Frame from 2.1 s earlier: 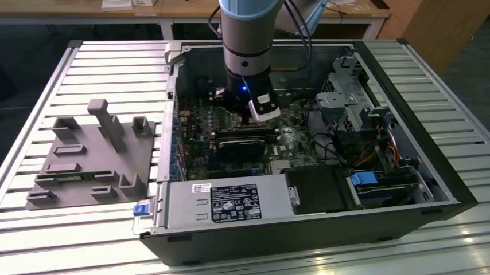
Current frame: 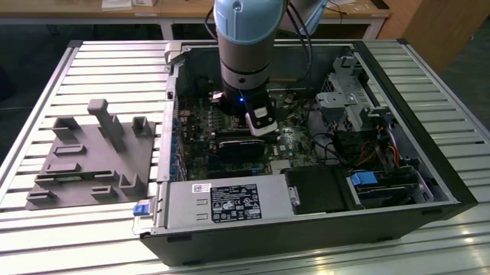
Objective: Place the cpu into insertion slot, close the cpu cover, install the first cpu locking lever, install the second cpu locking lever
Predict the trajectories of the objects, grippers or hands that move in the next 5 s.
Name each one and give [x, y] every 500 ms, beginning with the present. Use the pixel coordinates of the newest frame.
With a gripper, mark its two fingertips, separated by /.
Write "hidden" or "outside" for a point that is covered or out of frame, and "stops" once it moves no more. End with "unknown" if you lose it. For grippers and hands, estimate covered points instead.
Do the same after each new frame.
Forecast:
gripper: [244, 121]/[244, 121] [243, 123]/[243, 123] [242, 124]/[241, 124] [239, 125]/[239, 125] [238, 125]/[237, 125] stops

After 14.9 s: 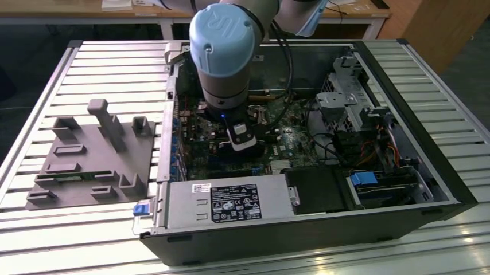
gripper: [230, 127]/[230, 127] [230, 128]/[230, 127] [230, 126]/[230, 126] [230, 125]/[230, 125] [230, 124]/[230, 124] [231, 123]/[231, 123] [234, 123]/[234, 123] [238, 123]/[238, 123] [243, 123]/[243, 123] [247, 123]/[247, 123] [249, 123]/[248, 123]

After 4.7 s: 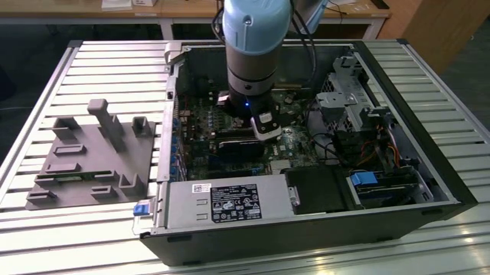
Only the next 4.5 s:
gripper: [248, 123]/[248, 123] [249, 123]/[248, 123] [248, 121]/[248, 121] [248, 118]/[248, 118] [249, 119]/[249, 119] [250, 118]/[250, 118] [251, 116]/[251, 116] [251, 115]/[251, 115] stops

